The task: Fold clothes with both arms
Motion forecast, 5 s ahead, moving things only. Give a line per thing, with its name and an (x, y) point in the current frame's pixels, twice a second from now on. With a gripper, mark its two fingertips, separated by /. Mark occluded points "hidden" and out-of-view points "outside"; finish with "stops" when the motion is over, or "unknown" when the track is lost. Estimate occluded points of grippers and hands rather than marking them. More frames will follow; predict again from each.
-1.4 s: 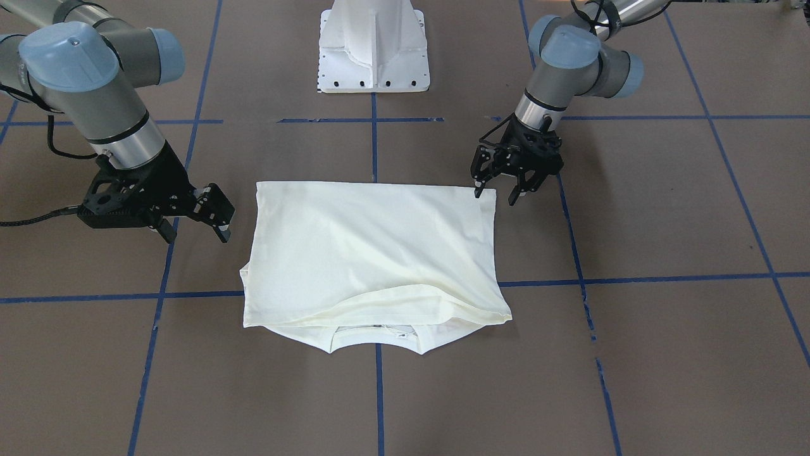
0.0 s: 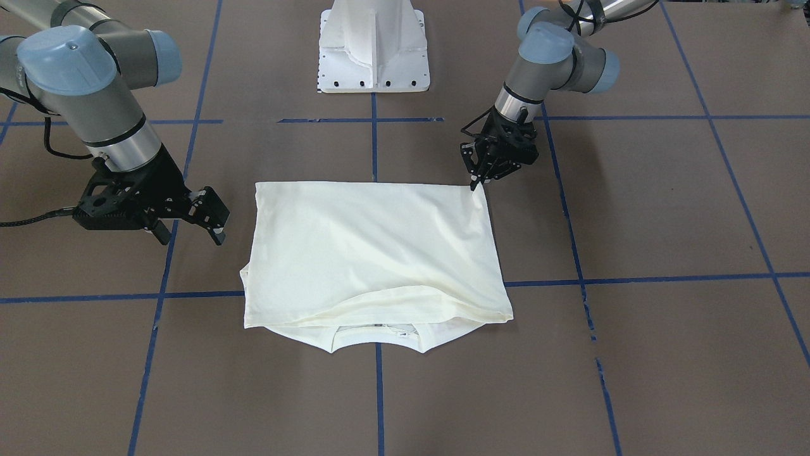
white t-shirt: (375, 262) (394, 287) (413, 312) (425, 327) (428, 329) (432, 331) (432, 331) (432, 331) (432, 331) (424, 323) (397, 294)
robot's left gripper: (475, 190)/(474, 190) (519, 235)/(517, 235) (547, 352)/(545, 352) (558, 404)/(548, 403) (594, 369)/(547, 355) (596, 358)/(543, 340) (589, 354)/(537, 337) (582, 351)/(531, 334) (582, 349)/(532, 332) (576, 345)/(526, 329) (567, 341)/(517, 325)
robot's right gripper: (220, 242)/(171, 241) (221, 242)/(171, 242) (220, 242)/(170, 241) (228, 242)/(178, 242) (296, 268)/(253, 262) (340, 271)/(310, 266) (350, 260)/(324, 255) (348, 256)/(325, 252) (337, 255)/(332, 254) (330, 251)/(330, 250) (315, 197)/(314, 197)

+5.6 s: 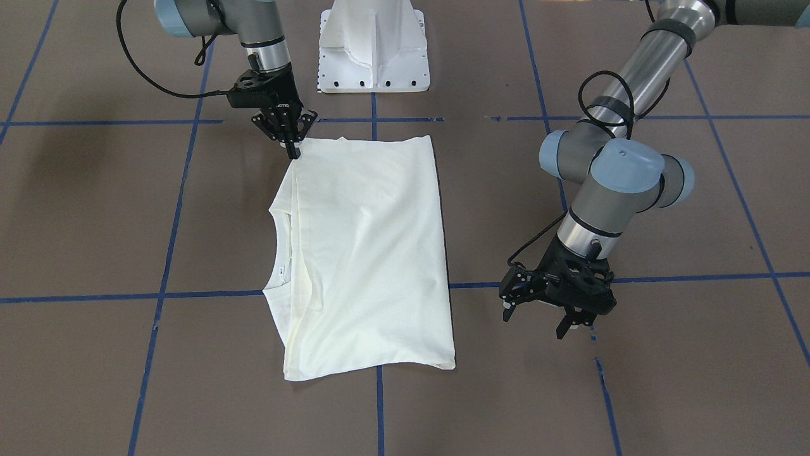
robot's left gripper: (557, 335)/(508, 319) (546, 305)/(499, 289) (515, 209)/(477, 195) (477, 149)/(450, 142) (445, 141)/(424, 138) (434, 145)/(413, 142) (426, 148)/(406, 146) (416, 149)/(413, 149) (415, 147)/(413, 147) stops
robot's right gripper: (297, 159)/(295, 159) (300, 136)/(273, 137) (287, 118)/(251, 124) (285, 117)/(250, 124) (285, 118)/(251, 124) (285, 118)/(250, 124) (284, 119)/(250, 125) (285, 119)/(250, 125) (297, 129)/(266, 130) (309, 159)/(276, 151) (303, 175)/(269, 166)

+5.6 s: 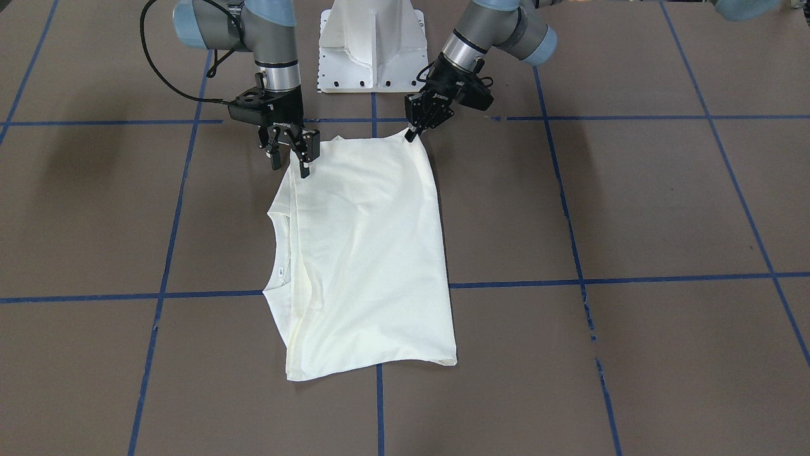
white t-shirt: (363, 256) (363, 256) (363, 256) (364, 252) (365, 248) (372, 218) (379, 132) (383, 153) (387, 173) (388, 185) (388, 190)
robot's left gripper: (410, 142)/(408, 142) (409, 141)/(408, 141) (409, 141)/(408, 141) (408, 141)/(407, 141) (407, 138)/(406, 138) (405, 90)/(404, 90) (423, 25)/(421, 25) (423, 60)/(421, 60) (432, 121)/(430, 121) (438, 156)/(436, 157) (441, 165)/(434, 165)
robot's right gripper: (305, 177)/(279, 170) (306, 176)/(281, 169) (306, 176)/(282, 169) (302, 175)/(288, 171) (297, 171)/(297, 171) (305, 138)/(304, 137) (303, 60)/(302, 59) (307, 96)/(306, 95) (315, 162)/(314, 162) (323, 215)/(322, 214) (327, 223)/(320, 220)

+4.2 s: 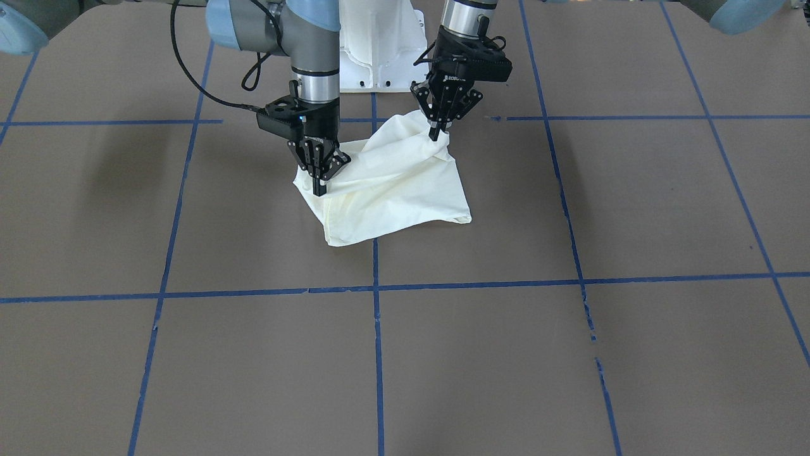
robot's left gripper: (436, 140)/(434, 140) (438, 163)/(436, 163) (446, 162)/(427, 161) (469, 152)/(423, 144) (470, 152)/(424, 143) (470, 152)/(424, 143) (469, 151)/(423, 142) (464, 166)/(422, 153) (467, 184)/(431, 162) (455, 171)/(422, 147) (439, 152)/(409, 127)
robot's right gripper: (320, 193)/(319, 193) (323, 220)/(323, 220) (338, 219)/(315, 211) (361, 173)/(318, 167) (362, 191)/(319, 185) (353, 217)/(310, 212) (344, 255)/(299, 247) (324, 278)/(274, 270) (308, 267)/(256, 262) (303, 265)/(252, 259) (300, 265)/(249, 260)

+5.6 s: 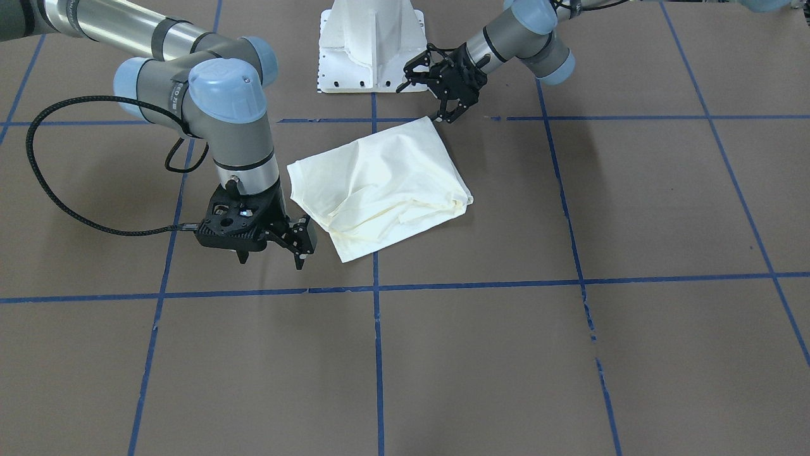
robot's left gripper: (424, 123)/(398, 94) (427, 106)/(402, 74) (414, 117)/(388, 95) (406, 133)/(380, 117) (423, 140)/(397, 127) (424, 140)/(398, 127) (437, 156)/(409, 140) (488, 182)/(458, 160) (500, 186)/(469, 165) stops
robot's right gripper: (299, 266)/(248, 261) (299, 266)/(247, 261) (300, 266)/(249, 261) (300, 266)/(249, 261) (300, 266)/(248, 261) (299, 266)/(248, 261) (312, 254)/(262, 249) (354, 221)/(323, 218) (357, 228)/(335, 225) (339, 234)/(339, 234) (340, 248)/(340, 247)

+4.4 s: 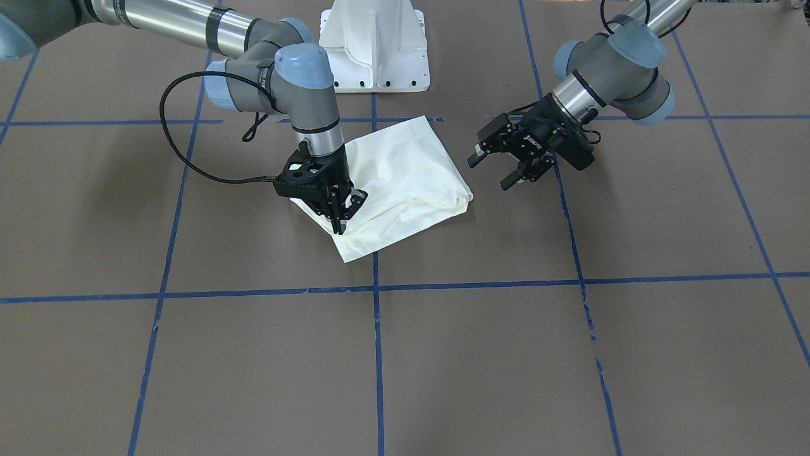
white t-shirt: (381, 187) (380, 189) (378, 190) (378, 190) (378, 190) (378, 190) (382, 191) (393, 194) stops
robot's left gripper: (500, 188)/(470, 166) (501, 189)/(471, 168) (501, 195)/(470, 176) (483, 217)/(456, 207) (467, 210)/(439, 202) (460, 211)/(444, 206) (459, 209)/(459, 209) (483, 216)/(482, 215) (494, 218)/(482, 214) (564, 216)/(520, 200) (714, 218)/(655, 196)
robot's right gripper: (346, 233)/(336, 232) (340, 245)/(339, 245) (345, 259)/(328, 255) (337, 267)/(289, 261) (330, 267)/(281, 261) (324, 265)/(276, 259) (321, 265)/(273, 259) (318, 266)/(270, 259) (317, 266)/(268, 260) (291, 273)/(239, 269) (101, 287)/(31, 294)

